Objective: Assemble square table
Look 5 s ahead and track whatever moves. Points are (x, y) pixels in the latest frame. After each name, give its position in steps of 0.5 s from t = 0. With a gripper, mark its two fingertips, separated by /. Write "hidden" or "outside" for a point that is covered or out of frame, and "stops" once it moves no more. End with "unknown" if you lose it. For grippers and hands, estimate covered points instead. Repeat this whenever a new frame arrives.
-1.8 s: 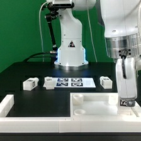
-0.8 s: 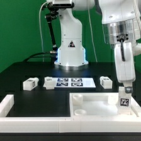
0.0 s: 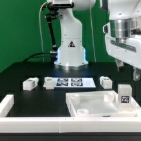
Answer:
gripper: (123, 72)/(136, 79) (120, 74)/(138, 78) (110, 79)/(130, 80) (109, 81)/(130, 80) (105, 81)/(123, 79) (105, 81)/(123, 80) (104, 84)/(121, 83) (103, 82)/(120, 80) (99, 82)/(115, 80) (98, 84)/(114, 83) (99, 84)/(115, 83)

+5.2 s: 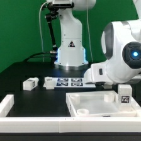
white table leg: (106, 82) (106, 82) (102, 75) (100, 65) (93, 55) (87, 59) (91, 71) (94, 78) (84, 89) (83, 94) (83, 98)
gripper: (102, 84)/(112, 83) (103, 84)/(110, 84) (99, 75)/(107, 74) (96, 65)/(104, 65) (86, 54)/(96, 53) (81, 54)/(92, 53) (83, 67)/(94, 65) (87, 73)/(99, 72) (78, 84)/(89, 84) (76, 89)/(88, 89) (77, 93)/(88, 93)

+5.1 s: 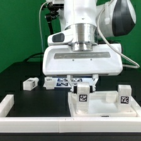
white square tabletop: (98, 105) (94, 105) (94, 105) (94, 105) (94, 105) (94, 105) (96, 106) (100, 106) (102, 107) stops
white table leg: (124, 99) (121, 99) (121, 99) (121, 99) (121, 99) (121, 99) (123, 99) (126, 101) (128, 102) stops
white table leg: (83, 98) (79, 99) (79, 99) (79, 99) (79, 99) (78, 99) (79, 99) (81, 99) (83, 100) (85, 100) (85, 100)
gripper: (77, 94)/(88, 93) (73, 95)/(86, 95) (66, 95)/(92, 96) (71, 97)/(96, 95) (64, 95)/(90, 92) (67, 94)/(84, 93) (70, 94)/(81, 94) (75, 94)/(82, 96) (74, 94)/(83, 96) (71, 93)/(88, 96) (75, 92)/(101, 92)

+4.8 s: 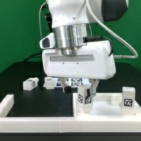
gripper: (69, 93)/(91, 95) (73, 93)/(99, 92) (76, 98)/(96, 96) (79, 97)/(90, 97) (79, 96)/(86, 99) (80, 96)/(85, 101) (75, 93)/(97, 96) (71, 98)/(97, 96) (78, 97)/(89, 97) (78, 95)/(85, 98) (77, 95)/(79, 99)

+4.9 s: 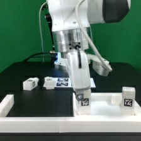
gripper: (78, 95)/(79, 99) (78, 94)/(87, 100) (73, 96)/(97, 99) (71, 98)/(95, 98) (78, 98)/(88, 99) (81, 97)/(83, 101) (83, 96)/(81, 101) (85, 94)/(81, 103) (85, 94)/(95, 102) (71, 96)/(94, 100) (77, 98)/(86, 100)

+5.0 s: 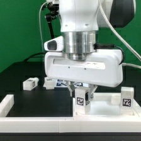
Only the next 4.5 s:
gripper: (77, 98)/(86, 100) (79, 97)/(85, 100) (83, 97)/(81, 101) (84, 96)/(80, 101) (88, 93)/(81, 102) (104, 80)/(100, 90) (103, 81)/(99, 92) (105, 80)/(102, 90) (105, 82)/(104, 93) (100, 84)/(99, 93)

